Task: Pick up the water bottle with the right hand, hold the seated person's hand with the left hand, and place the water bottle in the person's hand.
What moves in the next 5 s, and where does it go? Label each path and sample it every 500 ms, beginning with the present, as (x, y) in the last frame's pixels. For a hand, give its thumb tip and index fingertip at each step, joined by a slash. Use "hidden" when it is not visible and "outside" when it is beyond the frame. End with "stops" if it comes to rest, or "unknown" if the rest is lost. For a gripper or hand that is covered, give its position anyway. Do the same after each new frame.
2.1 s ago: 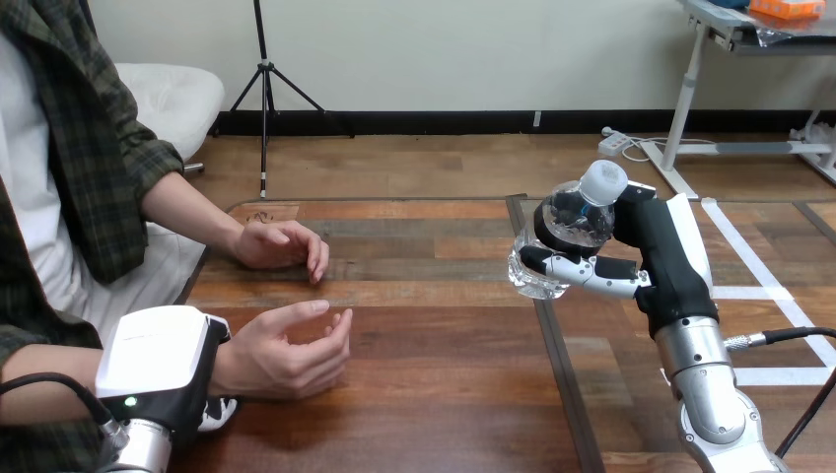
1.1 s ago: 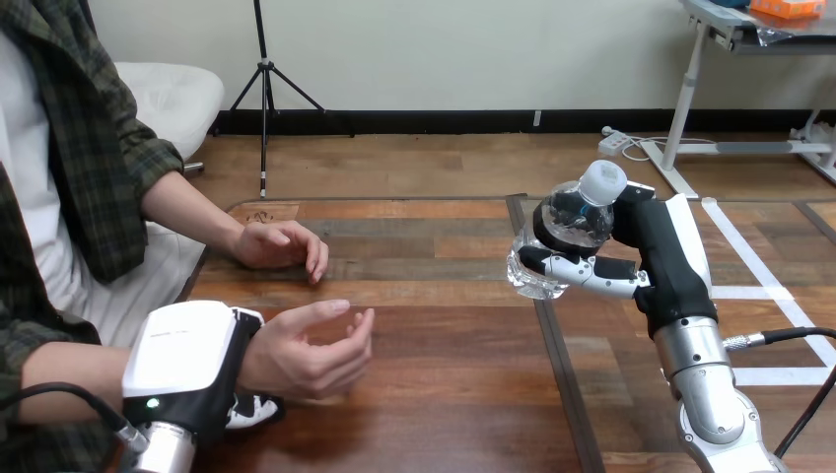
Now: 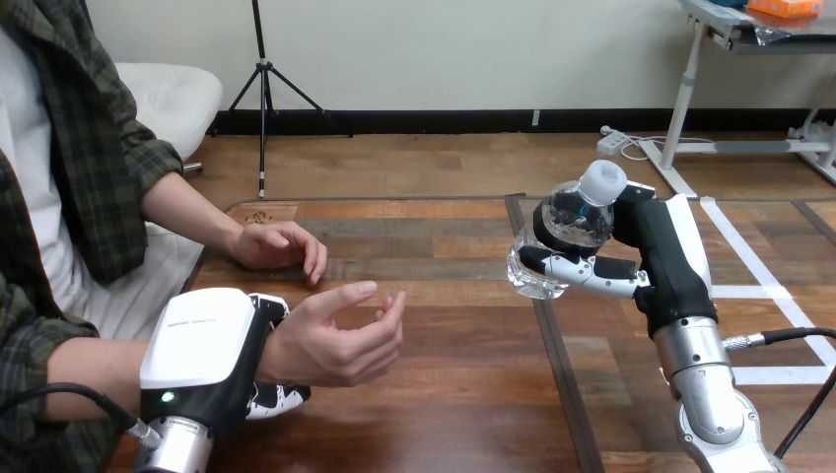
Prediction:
clear plastic water bottle: (564, 233) (564, 233) (564, 233) (563, 232) (559, 230) (556, 228) (547, 222) (532, 212) (522, 210) (517, 209) (511, 201)
left robot hand: (310, 392)/(276, 368) (313, 390)/(279, 366) (315, 387)/(281, 364) (320, 385)/(286, 361) (331, 382)/(296, 358) (341, 380)/(305, 355) (356, 377)/(318, 351) (375, 377)/(335, 348) (385, 381)/(346, 350) (390, 386)/(351, 355) (394, 389)/(353, 357)
right robot hand: (520, 255)/(549, 216) (520, 255)/(549, 216) (520, 255)/(549, 216) (518, 255)/(547, 215) (514, 254)/(542, 213) (510, 254)/(538, 211) (501, 249)/(529, 205) (486, 241)/(513, 195) (476, 242)/(503, 193) (471, 242)/(497, 192) (463, 235)/(489, 182)
human hand on the right: (376, 286)/(402, 293) (379, 282)/(405, 289) (380, 280)/(406, 287) (384, 279)/(410, 285) (392, 277)/(420, 281) (401, 274)/(430, 278) (414, 272)/(446, 276) (432, 271)/(468, 278) (443, 275)/(483, 285) (449, 280)/(491, 293) (455, 285)/(497, 298)

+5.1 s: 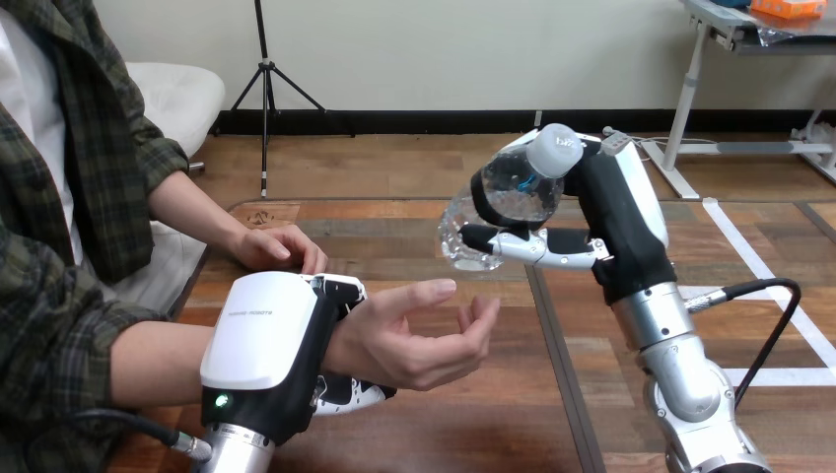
clear plastic water bottle: (509, 200) (502, 217) (501, 224) (501, 232) (500, 239) (499, 247) (501, 253) (503, 257) (504, 264) (503, 277) (499, 290)
right robot hand: (461, 234)/(487, 180) (455, 252)/(478, 197) (454, 260)/(477, 204) (454, 267)/(476, 210) (453, 274)/(475, 217) (452, 284)/(474, 224) (453, 292)/(473, 231) (454, 297)/(474, 234) (454, 306)/(474, 239) (452, 322)/(469, 251) (449, 339)/(464, 264)
human hand on the right: (456, 286)/(498, 299) (458, 287)/(500, 302) (458, 287)/(502, 304) (458, 287)/(504, 306) (457, 286)/(506, 308) (453, 282)/(508, 311) (452, 280)/(511, 316) (452, 279)/(515, 324) (450, 278)/(516, 335) (446, 276)/(513, 349) (443, 277)/(508, 362)

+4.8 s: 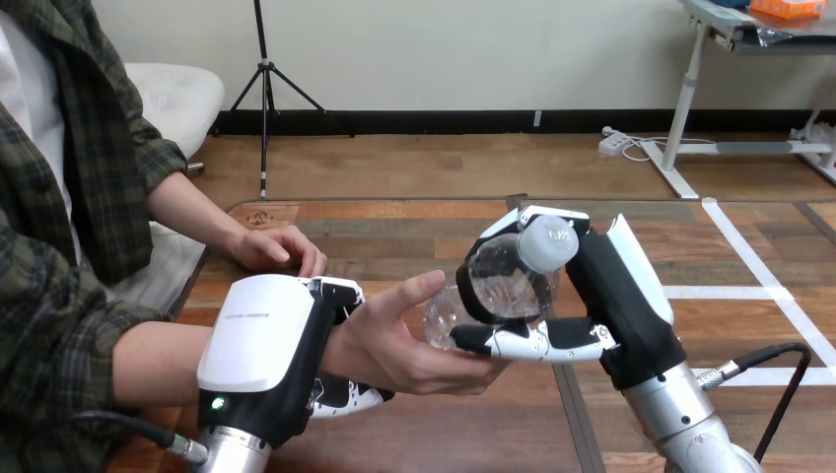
clear plastic water bottle: (500, 287) (496, 294) (491, 302) (484, 308) (482, 310) (483, 311) (483, 311) (482, 311) (481, 311) (474, 301) (471, 297)
left robot hand: (393, 392)/(354, 362) (395, 392)/(354, 362) (395, 393)/(355, 364) (397, 394)/(356, 367) (397, 395)/(357, 372) (397, 396)/(358, 375) (397, 397)/(358, 376) (397, 399)/(358, 378) (397, 400)/(358, 379) (395, 398)/(355, 372) (394, 399)/(355, 369)
right robot hand: (451, 336)/(466, 261) (447, 344)/(461, 268) (442, 353)/(455, 274) (437, 362)/(448, 279) (433, 367)/(444, 281) (432, 368)/(443, 281) (432, 369)/(442, 281) (431, 370)/(441, 281) (431, 370)/(440, 281) (427, 370)/(425, 256) (422, 376)/(415, 213)
human hand on the right: (444, 276)/(509, 358) (441, 278)/(506, 367) (437, 285)/(501, 375) (433, 284)/(497, 382) (435, 278)/(496, 386) (438, 278)/(495, 387) (438, 280)/(495, 387) (438, 281)/(494, 387) (436, 281)/(492, 385) (431, 276)/(493, 361) (426, 272)/(497, 340)

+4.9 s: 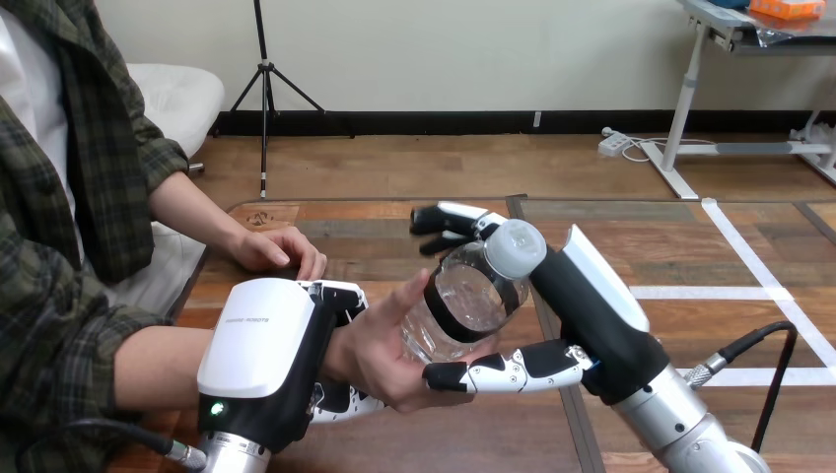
clear plastic water bottle: (472, 295) (468, 303) (466, 311) (465, 316) (464, 320) (464, 323) (463, 328) (457, 339) (431, 343) (379, 321) (328, 299)
left robot hand: (395, 397)/(354, 370) (393, 404)/(358, 366) (395, 423)/(376, 329) (405, 433)/(397, 297) (418, 435)/(398, 269) (440, 443)/(411, 255) (465, 438)/(422, 242) (466, 370)/(403, 205) (422, 297)/(415, 196) (404, 284)/(423, 192) (385, 272)/(430, 187)
right robot hand: (423, 375)/(411, 222) (419, 380)/(428, 176) (419, 380)/(431, 172) (419, 380)/(431, 174) (419, 380)/(431, 174) (419, 380)/(431, 174) (421, 377)/(433, 172) (430, 350)/(449, 159) (452, 295)/(476, 136) (476, 279)/(493, 142) (500, 263)/(509, 149)
human hand on the right: (427, 270)/(498, 340) (423, 278)/(495, 344) (426, 287)/(491, 355) (426, 295)/(489, 365) (423, 301)/(487, 369) (421, 305)/(485, 374) (421, 311)/(483, 379) (419, 323)/(472, 383) (396, 329)/(447, 375) (354, 302)/(398, 351) (311, 275)/(349, 326)

